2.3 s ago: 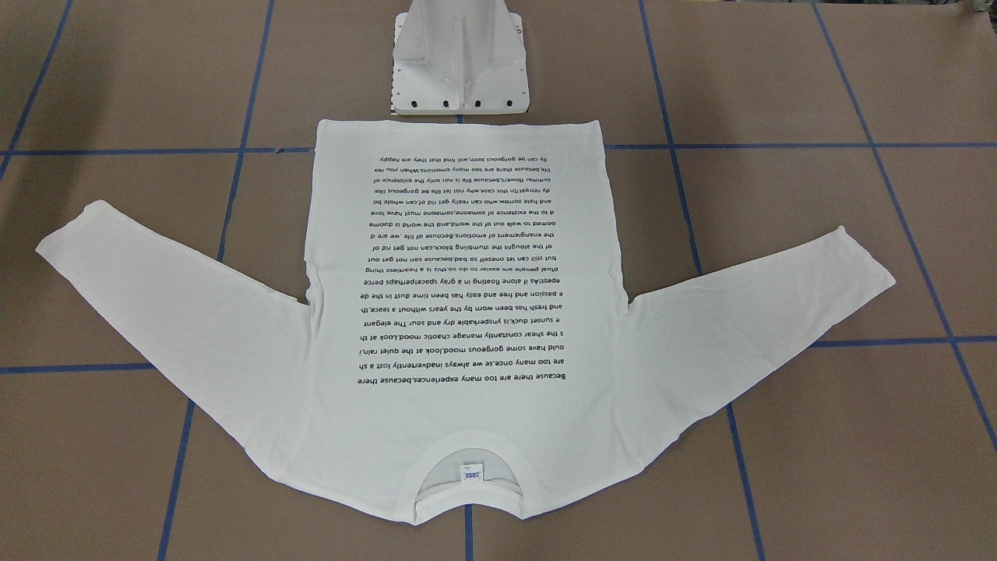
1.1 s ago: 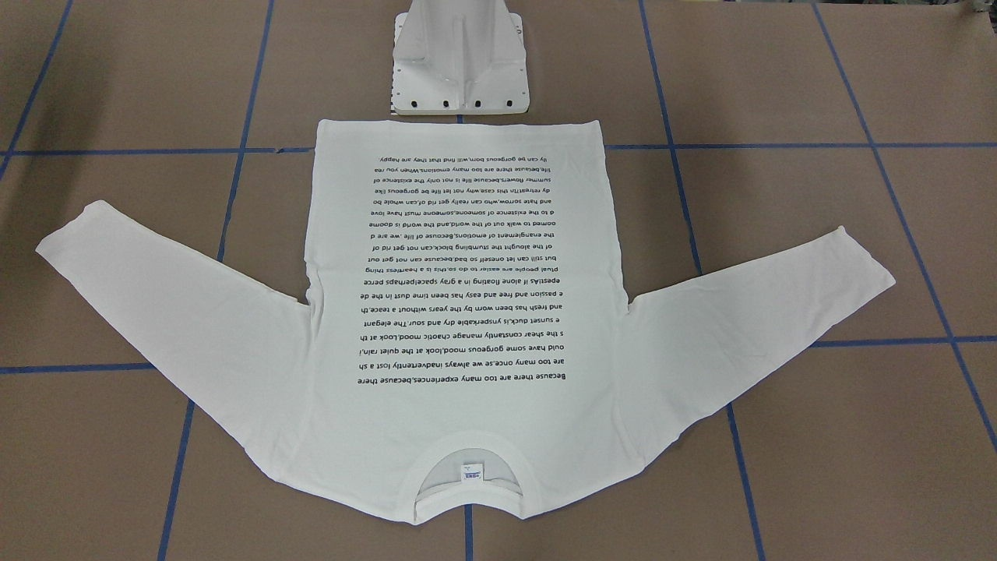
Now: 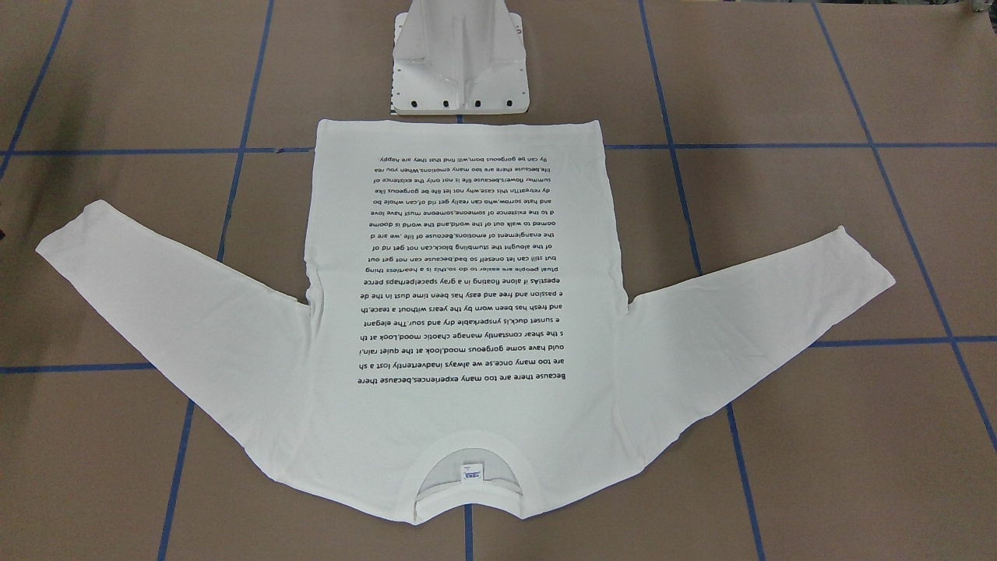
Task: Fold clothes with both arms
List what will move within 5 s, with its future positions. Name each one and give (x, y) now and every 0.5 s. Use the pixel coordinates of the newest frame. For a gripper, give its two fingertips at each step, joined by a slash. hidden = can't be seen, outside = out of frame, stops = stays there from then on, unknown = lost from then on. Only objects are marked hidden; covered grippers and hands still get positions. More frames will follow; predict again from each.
white long-sleeved printed shirt: (460, 321) (460, 321) (460, 321) (460, 321) (460, 321) (460, 321) (460, 321) (459, 320) (462, 321) (473, 324) (482, 325)
robot's right gripper: outside (58, 251)/(8, 255) (67, 251)/(18, 254) (66, 252)/(24, 254) (66, 251)/(35, 254) (66, 251)/(38, 253) (55, 249)/(54, 249) (48, 223)/(47, 223) (78, 231)/(77, 231) (220, 270)/(218, 269) (459, 297)/(458, 297)

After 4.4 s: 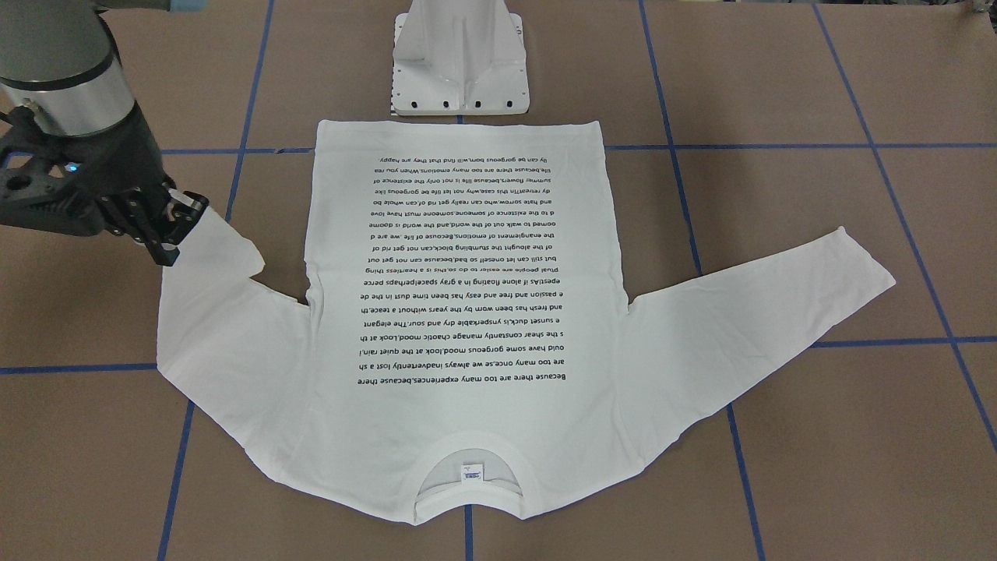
white long-sleeved printed shirt: (470, 324) (480, 325) (489, 325) (498, 326) stops
robot's left gripper: outside outside outside outside outside outside outside (972, 230)/(911, 203) (920, 240)/(866, 214) (882, 247)/(834, 221) (868, 247)/(828, 223)
robot's right gripper: (174, 260)/(172, 260) (388, 287)/(387, 287) (559, 310)/(557, 310) (603, 315)/(601, 314) (647, 319)/(612, 316) (639, 335)/(564, 323) (501, 360)/(422, 353) (268, 320)/(186, 334) (110, 256)/(26, 278) (92, 245)/(7, 267) (90, 246)/(5, 268)

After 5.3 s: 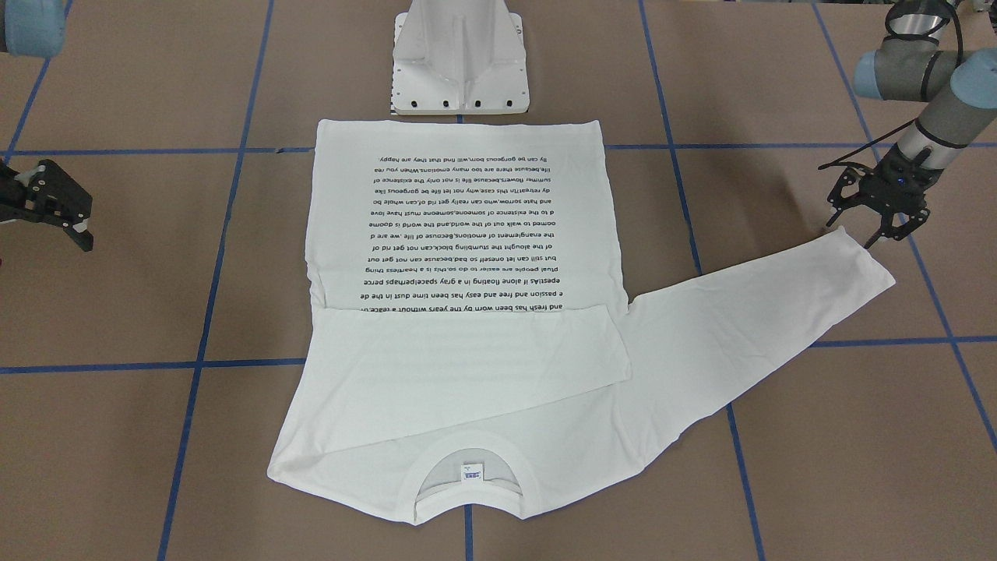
white long-sleeved printed shirt: (498, 326) (498, 326) (498, 326) (498, 327) (497, 329) (485, 328) (471, 326) stops
robot's left gripper: (863, 246)/(829, 226) (857, 245)/(828, 227) (838, 236)/(837, 236) (856, 245)/(855, 244) (873, 295)/(872, 295) (782, 326)/(780, 325) (583, 314)/(581, 313) (438, 299)/(437, 299) (381, 276)/(380, 275) (376, 270)/(354, 258) (480, 284)/(422, 252)
robot's right gripper: (89, 247)/(4, 269) (89, 248)/(4, 270) (89, 247)/(4, 269) (91, 246)/(6, 267) (91, 246)/(6, 268) (89, 248)/(5, 268) (88, 249)/(3, 269) (86, 250)/(2, 269) (86, 250)/(2, 269) (88, 254)/(4, 273) (153, 267)/(71, 283)

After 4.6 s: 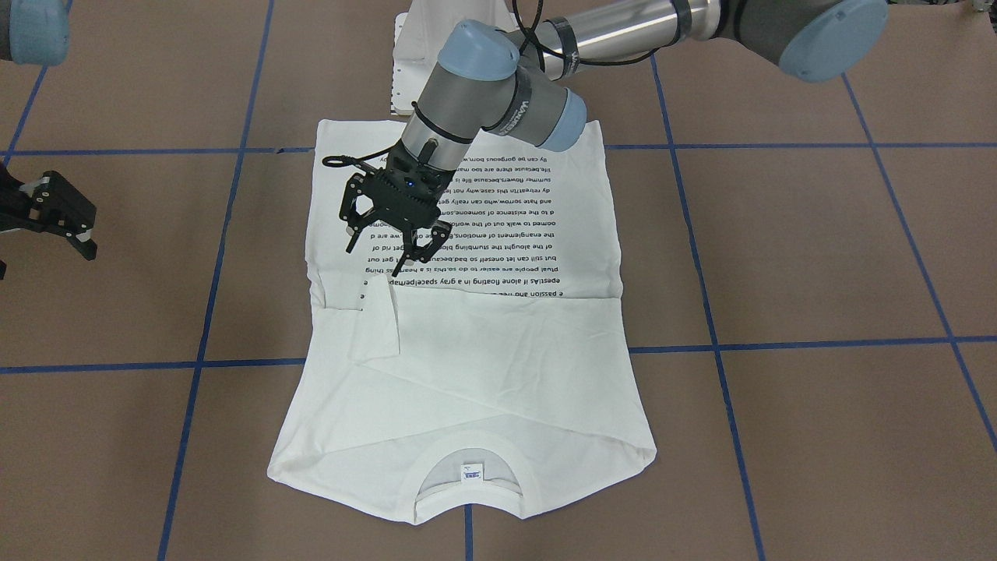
robot's left gripper: (393, 273)/(355, 253) (523, 287)/(462, 254) (669, 284)/(602, 243) (698, 242)/(630, 198) (706, 231)/(637, 188) (707, 232)/(638, 189) (707, 233)/(637, 190) (704, 233)/(635, 190) (699, 233)/(630, 192) (663, 204)/(596, 171) (628, 142)/(569, 118)
robot's right gripper: (93, 256)/(9, 274) (186, 272)/(106, 286) (303, 291)/(232, 299) (400, 300)/(339, 305) (412, 304)/(354, 308) (398, 301)/(342, 305) (387, 298)/(336, 302) (332, 285)/(280, 289) (275, 295)/(216, 301) (275, 234)/(207, 241) (279, 147)/(221, 153)

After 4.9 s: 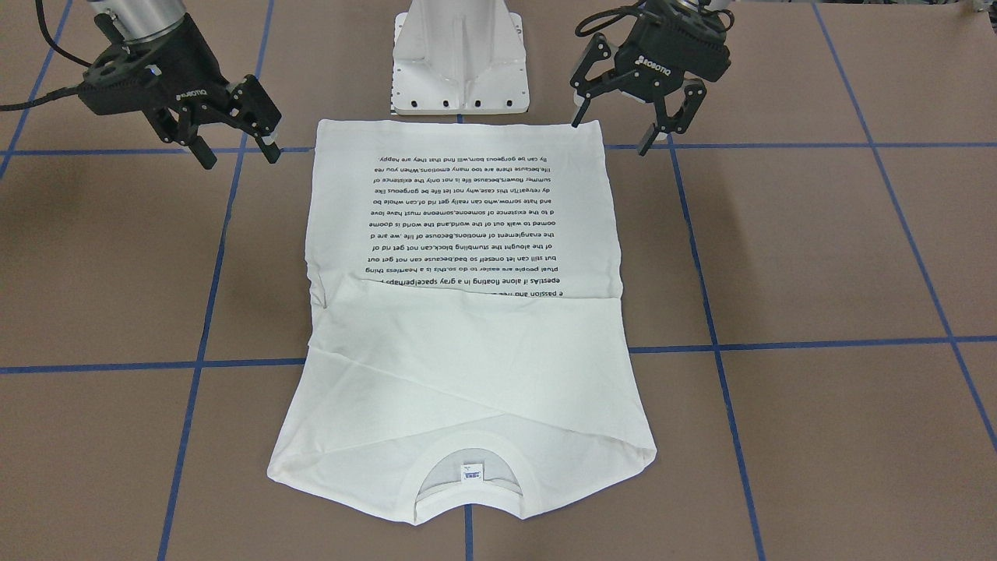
robot's left gripper: (636, 152)/(575, 126) (606, 118)/(553, 103) (601, 108)/(556, 104) (605, 119)/(564, 119) (601, 123)/(568, 123) (601, 127)/(570, 125) (602, 131)/(572, 129) (603, 133)/(575, 132) (595, 134)/(581, 134) (581, 122)/(580, 122) (568, 112)/(567, 112)
robot's right gripper: (276, 161)/(217, 166) (300, 124)/(246, 127) (321, 109)/(270, 111) (327, 106)/(275, 109) (327, 106)/(276, 109) (328, 107)/(276, 110) (328, 108)/(276, 111) (328, 109)/(276, 112) (327, 109)/(276, 112) (327, 110)/(277, 112) (324, 121)/(281, 120)

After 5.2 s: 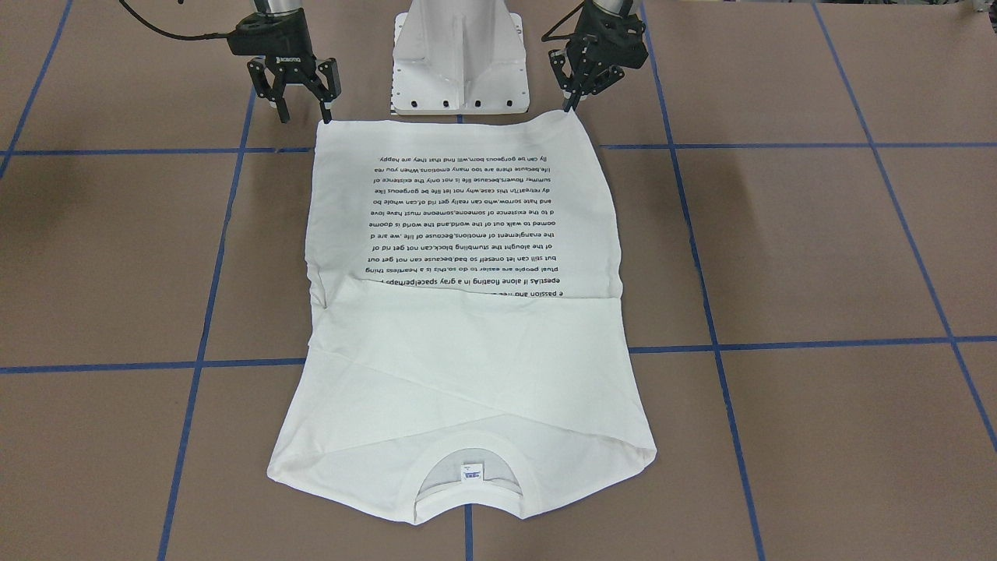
white long-sleeved printed shirt: (464, 324) (464, 324) (464, 324) (464, 324) (464, 324) (464, 324) (464, 324) (464, 324) (461, 316) (454, 293) (447, 270)
robot's left gripper: (567, 112)/(566, 112) (567, 112)/(565, 112) (566, 112)/(565, 112) (565, 112)/(564, 111) (565, 112)/(564, 112) (565, 112)/(564, 111) (565, 112)/(564, 112) (565, 112)/(563, 111) (564, 111)/(563, 111) (563, 108)/(562, 108) (572, 70)/(571, 69)
robot's right gripper: (329, 124)/(288, 123) (346, 129)/(315, 129) (342, 135)/(311, 135) (339, 139)/(313, 138) (332, 138)/(324, 138) (324, 131)/(319, 131) (340, 130)/(303, 128) (346, 133)/(313, 131) (339, 135)/(321, 134) (330, 131)/(327, 131) (298, 64)/(295, 63)

